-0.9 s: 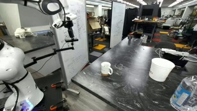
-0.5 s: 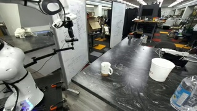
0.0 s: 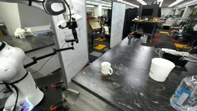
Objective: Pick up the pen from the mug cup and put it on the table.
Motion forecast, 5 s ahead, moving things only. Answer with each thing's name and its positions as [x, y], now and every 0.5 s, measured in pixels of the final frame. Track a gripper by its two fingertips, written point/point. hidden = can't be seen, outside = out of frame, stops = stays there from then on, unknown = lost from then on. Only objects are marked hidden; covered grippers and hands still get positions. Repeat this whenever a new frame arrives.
gripper: [78, 43]/[77, 39] [89, 49]/[86, 46] [98, 54]/[93, 50] [102, 59]/[97, 55] [104, 63]/[99, 59] [106, 65]/[101, 61] [106, 66]/[103, 63] [107, 66]/[104, 63] [107, 67]/[103, 65] [106, 67]/[105, 66] [107, 66]/[106, 65]

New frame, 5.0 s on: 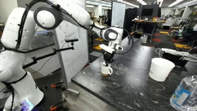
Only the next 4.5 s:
white marker pen with green cap: [106, 66] [105, 59] [98, 53] [91, 55] [93, 58] [94, 63] [95, 67] [95, 70] stops
gripper: [107, 66]/[106, 65] [106, 59]/[105, 58] [99, 50]/[98, 49] [91, 55]/[90, 55] [94, 58]/[93, 57] [95, 61]/[93, 61] [96, 61]/[94, 60] [98, 60]/[92, 57] [98, 58]/[91, 55] [96, 54]/[90, 51]

